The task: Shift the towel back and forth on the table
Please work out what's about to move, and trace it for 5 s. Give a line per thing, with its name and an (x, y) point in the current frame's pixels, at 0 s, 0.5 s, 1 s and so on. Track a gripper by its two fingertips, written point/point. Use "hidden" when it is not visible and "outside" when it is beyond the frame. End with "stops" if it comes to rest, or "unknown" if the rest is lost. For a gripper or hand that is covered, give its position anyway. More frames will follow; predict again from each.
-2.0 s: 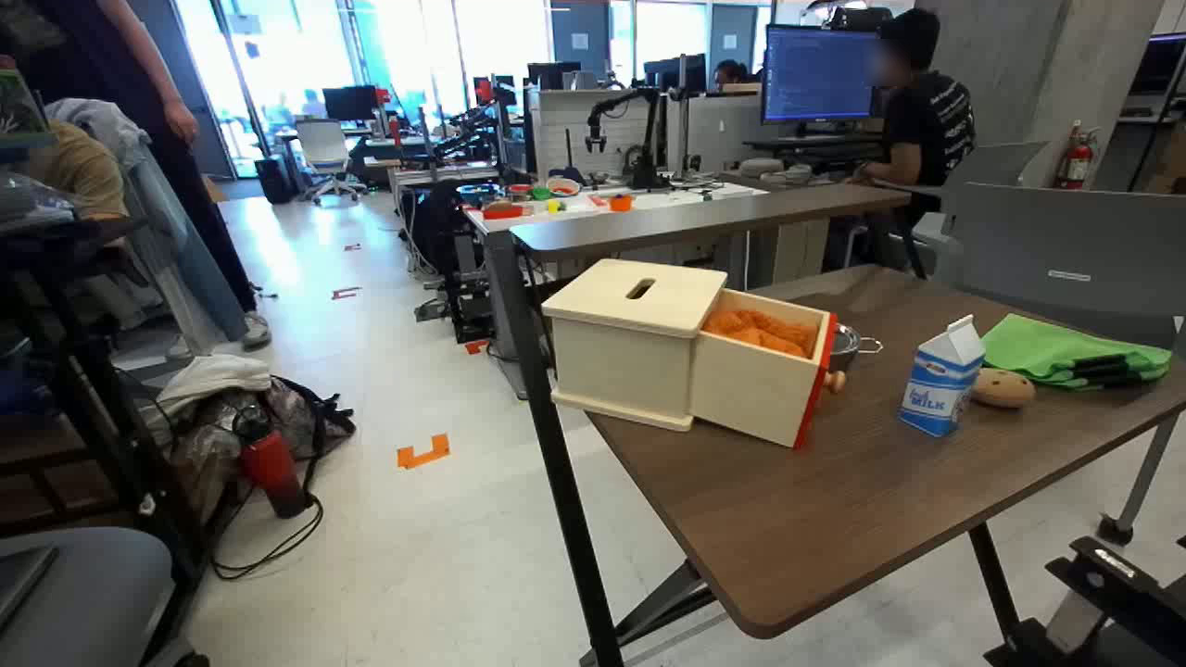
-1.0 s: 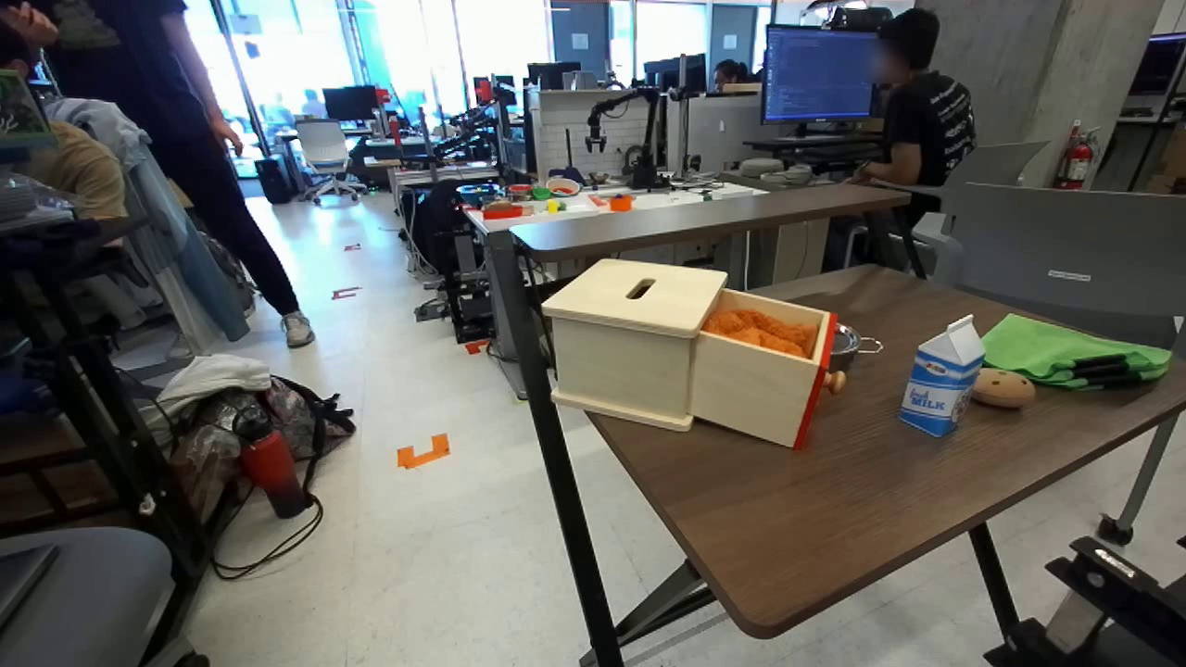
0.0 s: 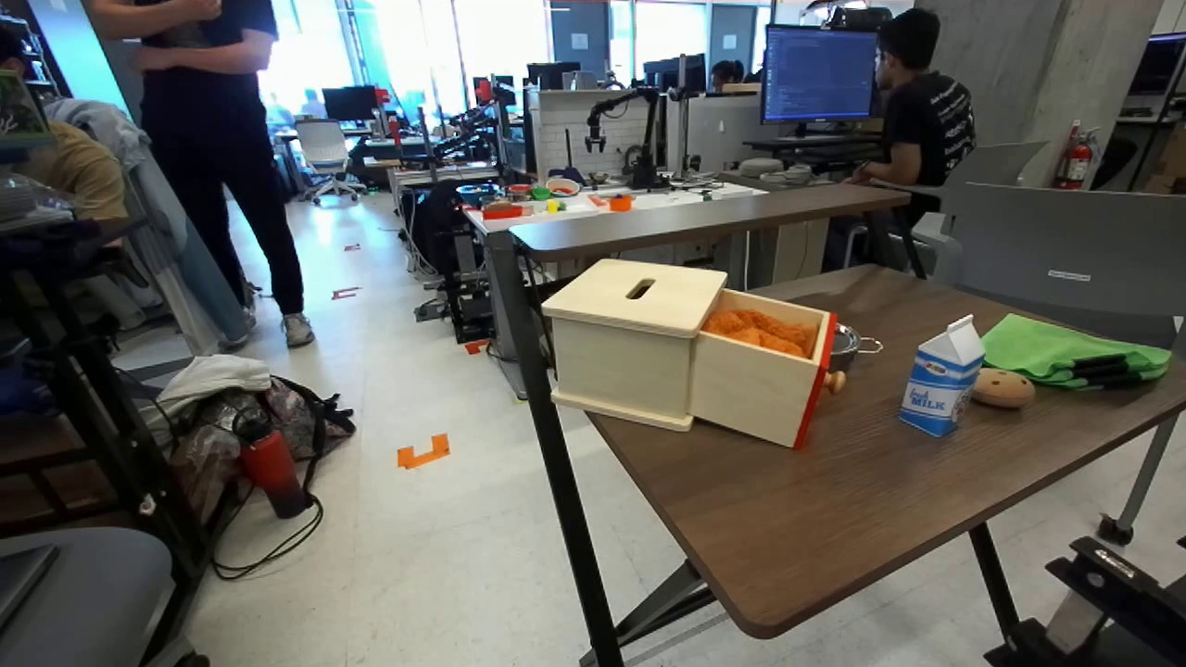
black marker: (1093, 361) (1093, 361) (1093, 361) (1093, 361) (1093, 361) (1093, 361) (1080, 356) (1069, 352) stops
black marker: (1105, 380) (1105, 380) (1105, 380) (1105, 380) (1105, 380) (1105, 380) (1091, 375) (1080, 371) stops
gripper: outside outside/(1169, 232) outside/(1087, 285) (1164, 284)/(1056, 281) (1171, 311)/(1062, 309) (1122, 341)/(1024, 334) (1102, 357)/(1008, 348) (1054, 337)/(968, 324) (1026, 329)/(944, 317) (1064, 299)/(974, 289) (1166, 344)/(1056, 334)

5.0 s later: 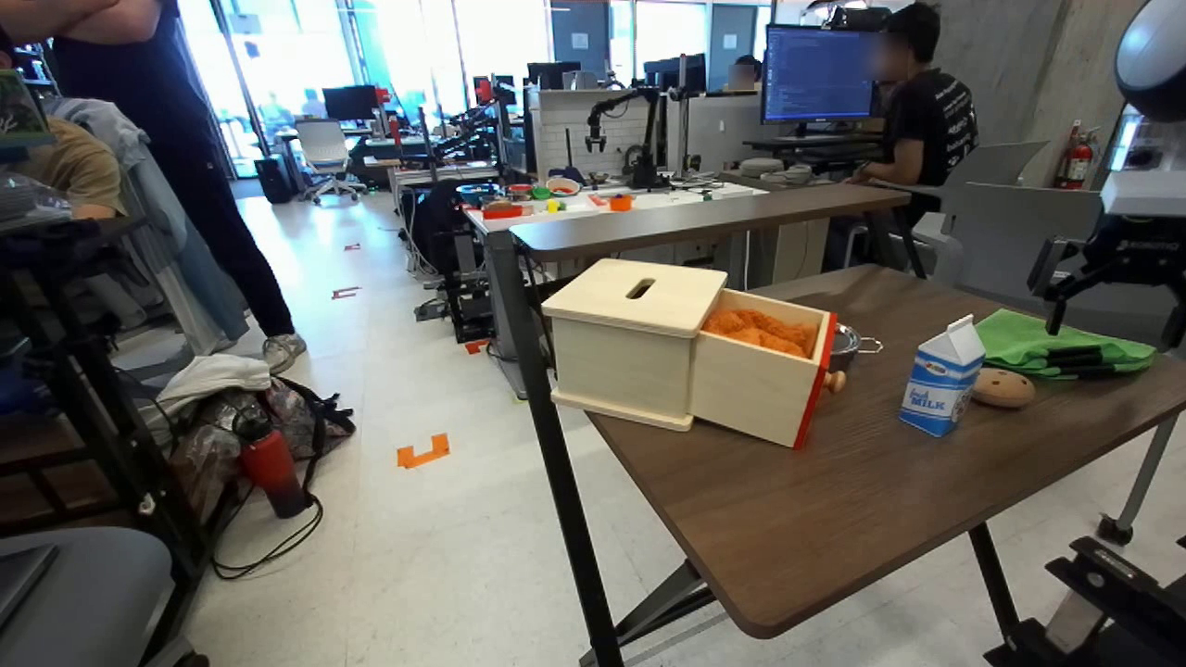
green towel: (1056, 345) (1056, 345) (1049, 343) (992, 322) (976, 317) (934, 306) (939, 312) (999, 334) (1066, 360) (1029, 348) (991, 335)
black marker: (1069, 352) (1068, 352) (1056, 345) (998, 322) (975, 314) (927, 304) (942, 311) (1024, 339) (1119, 369) (1063, 355) (1006, 341)
black marker: (1080, 371) (1080, 370) (1067, 361) (1007, 337) (983, 328) (934, 317) (950, 324) (1034, 354) (1132, 386) (1074, 372) (1015, 359)
gripper: (1166, 344)/(1056, 334) (1158, 356)/(1051, 345) (1131, 371)/(1031, 360) (1068, 348)/(980, 336) (1042, 340)/(959, 330) (987, 328)/(913, 319) (994, 335)/(916, 332) (1084, 362)/(995, 369) (1170, 386)/(1071, 398) (1089, 343)/(996, 351) (1022, 326)/(938, 332)

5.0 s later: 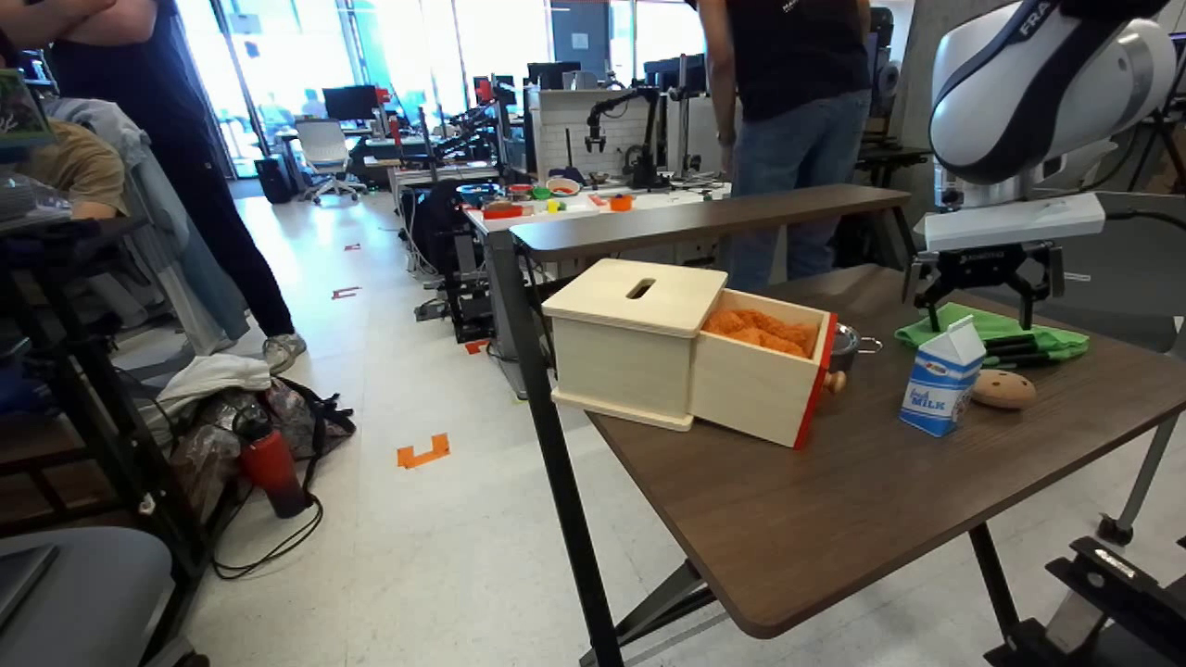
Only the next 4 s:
green towel: (991, 335) (965, 325) (954, 319) (991, 329) (1058, 349) (1100, 373) (1051, 350) (1008, 336) (967, 324)
black marker: (1006, 341) (971, 327) (952, 321) (997, 333) (1080, 356) (1154, 384) (1064, 356) (1013, 340) (969, 326)
black marker: (1015, 359) (980, 344) (962, 337) (1007, 350) (1091, 375) (1163, 400) (1075, 375) (1023, 358) (978, 343)
gripper: (1022, 326)/(938, 332) (990, 326)/(912, 331) (970, 309)/(896, 313) (998, 329)/(921, 333) (1073, 352)/(986, 359) (1141, 377)/(1044, 387) (1074, 348)/(983, 352) (1017, 333)/(935, 335) (1001, 311)/(922, 313)

